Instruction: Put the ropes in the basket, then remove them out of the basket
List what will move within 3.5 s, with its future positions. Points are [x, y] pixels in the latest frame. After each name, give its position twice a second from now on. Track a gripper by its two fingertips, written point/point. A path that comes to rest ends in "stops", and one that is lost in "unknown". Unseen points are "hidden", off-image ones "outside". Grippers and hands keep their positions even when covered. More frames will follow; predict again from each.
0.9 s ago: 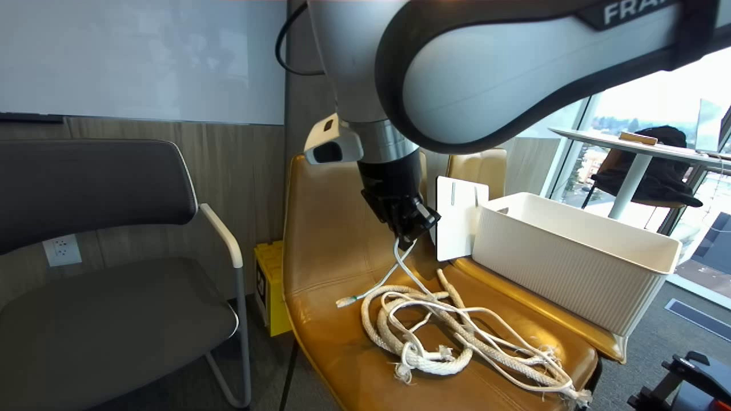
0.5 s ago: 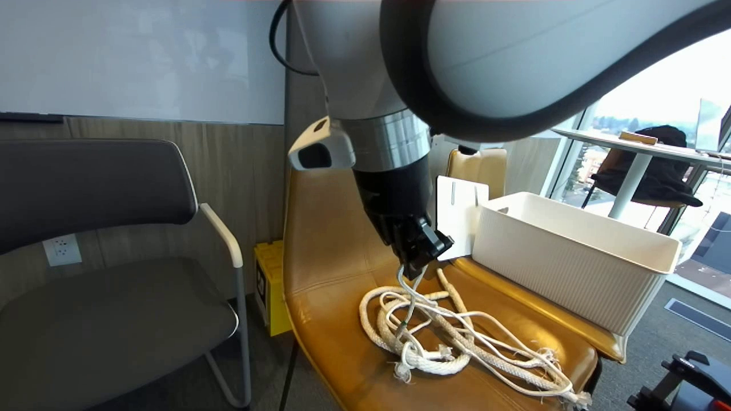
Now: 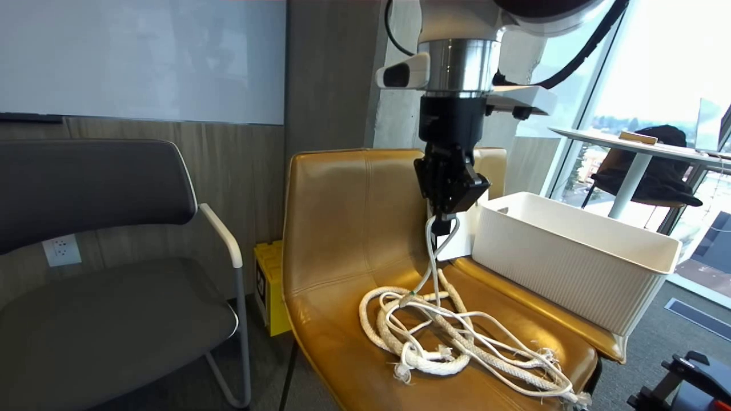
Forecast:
thin white rope: [458, 320] [459, 321] [462, 335] [464, 342] stops
gripper: [441, 233]/[442, 234] [440, 239]/[441, 240] [448, 224]/[452, 230] [452, 206]/[468, 227] [457, 195]/[479, 218] stops

